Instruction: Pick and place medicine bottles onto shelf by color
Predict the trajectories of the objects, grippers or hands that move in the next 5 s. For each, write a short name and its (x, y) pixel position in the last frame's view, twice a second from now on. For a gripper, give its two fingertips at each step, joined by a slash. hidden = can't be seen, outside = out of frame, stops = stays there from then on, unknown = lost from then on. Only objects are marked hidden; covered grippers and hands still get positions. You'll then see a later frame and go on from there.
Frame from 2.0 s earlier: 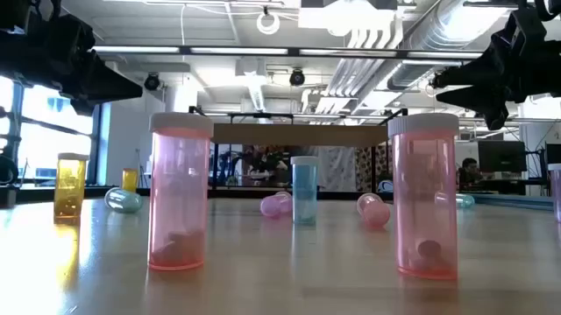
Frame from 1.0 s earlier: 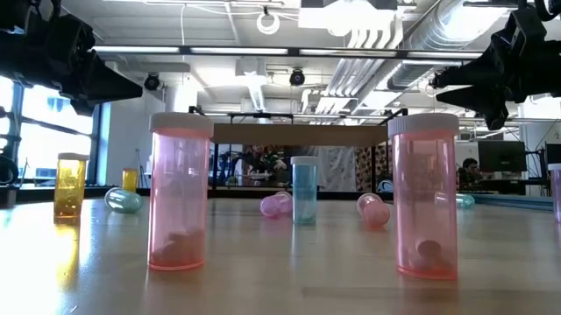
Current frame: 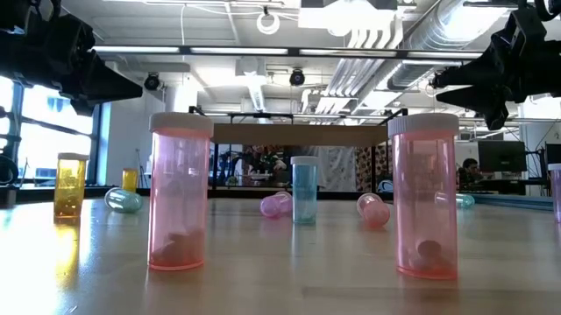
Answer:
robot's left gripper: (144, 94)/(144, 93) (144, 93)/(144, 92) (144, 93)/(144, 91) (142, 101)/(146, 91) (139, 88)/(145, 77) (139, 60)/(145, 54) (130, 83)/(136, 78) (136, 110)/(136, 107) (133, 144)/(128, 142) (129, 155)/(126, 155) (132, 158)/(130, 159)

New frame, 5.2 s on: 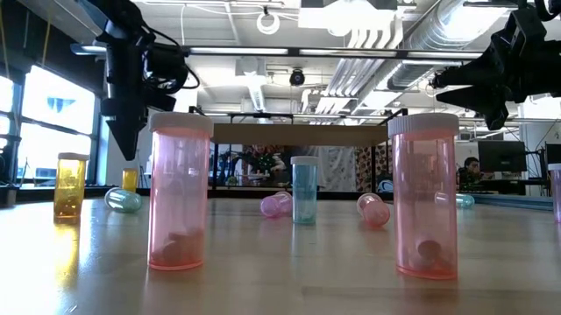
small amber pill bottle: (130, 181) (130, 181) (130, 181) (130, 181) (129, 181) (124, 174) (126, 152) (150, 106) (189, 71) (231, 90) (232, 108)
robot's left gripper: (132, 158)/(130, 159) (132, 163)/(132, 164) (133, 170)/(133, 171) (134, 171)/(134, 172) (133, 171)/(134, 172) (128, 164)/(129, 165) (126, 144)/(128, 145) (146, 94)/(147, 94) (191, 55)/(193, 56) (231, 80)/(232, 81) (232, 99)/(233, 100)

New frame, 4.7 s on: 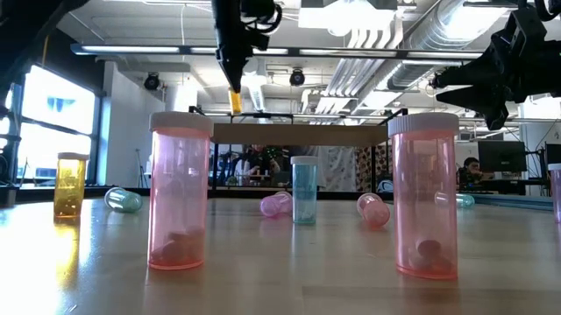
small amber pill bottle: (234, 100) (231, 113) (229, 118) stops
robot's left gripper: (235, 91)/(236, 92) (231, 104)/(232, 104) (230, 109)/(231, 110) (231, 110)/(231, 111) (233, 110)/(233, 111) (232, 109)/(233, 111) (231, 104)/(232, 107) (235, 77)/(239, 78) (251, 38)/(258, 29) (268, 15)/outside outside
robot's right gripper: (437, 84)/(435, 99) (437, 84)/(435, 98) (436, 84)/(435, 98) (437, 84)/(435, 98) (437, 84)/(435, 98) (436, 83)/(435, 99) (436, 79)/(434, 94) (438, 39)/(434, 57) (444, 9)/(441, 25) (446, 27)/(445, 49) (394, 15)/(393, 44)

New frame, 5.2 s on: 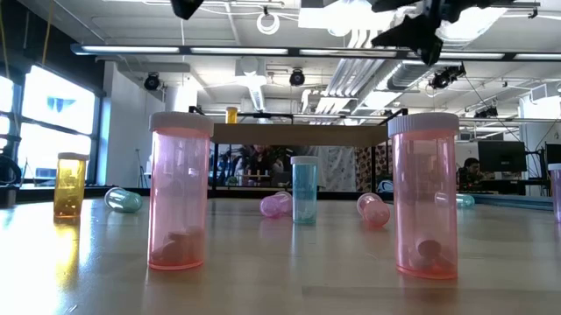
blue pill bottle: (304, 190) (304, 190) (304, 190) (304, 190) (304, 190) (297, 179) (236, 91) (262, 73) (273, 94) (277, 115) (274, 119)
robot's left gripper: outside outside (191, 19)/outside (191, 22)/outside (193, 24)/outside (193, 23)/outside (199, 12)/outside (204, 12)/outside (205, 22)/(208, 5) (206, 34)/(212, 20) (206, 35)/(212, 21)
robot's right gripper: (372, 15)/(371, 45) (339, 56)/(338, 84) (305, 108)/(305, 128) (297, 154)/(297, 168) (297, 168)/(298, 176) (290, 155)/(291, 163) (231, 71)/(237, 83) (256, 56)/(261, 62) (275, 87)/(279, 91) (269, 104)/(273, 106) (270, 111)/(273, 114)

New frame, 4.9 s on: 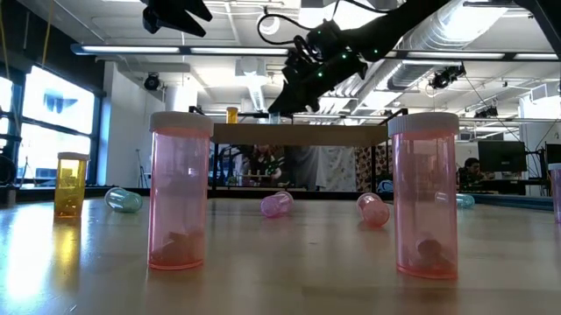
robot's left gripper: (206, 35)/(212, 21) (206, 35)/(212, 22) (206, 35)/(212, 21) (204, 37)/(209, 23) (202, 40)/(207, 26) (199, 39)/(196, 19) (178, 19)/outside (155, 50)/(108, 6) (177, 109)/(132, 70) (170, 177)/(114, 150) (189, 176)/(132, 148)
robot's right gripper: (269, 111)/(273, 113) (270, 111)/(273, 114) (270, 113)/(275, 116) (271, 112)/(276, 115) (275, 99)/(281, 103) (290, 52)/(296, 59) (304, 14)/(310, 27) outside/(312, 14) outside stops

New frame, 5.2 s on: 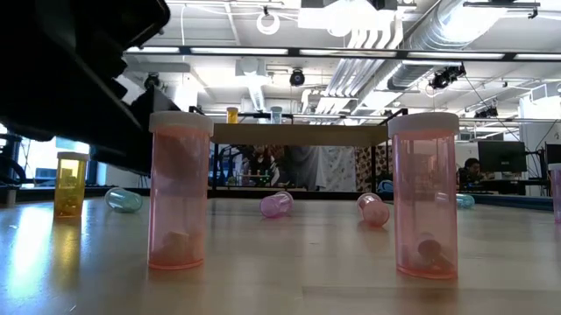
pink pill bottle: (179, 191) (180, 190) (180, 189) (169, 177) (170, 129) (240, 63) (275, 37) (289, 37) (298, 35) (300, 31) (301, 29)
robot's left gripper: (204, 176)/(155, 152) (231, 221)/(184, 208) (220, 252)/(185, 252) (200, 256)/(171, 254) (218, 190)/(194, 174) (270, 98)/(263, 81) (295, 74)/(295, 61) (306, 65)/(307, 55) (314, 50)/(315, 40) stops
robot's right gripper: outside outside outside outside outside outside outside outside/(290, 17) outside/(291, 27) (298, 12)/(297, 29) (298, 12)/(297, 28)

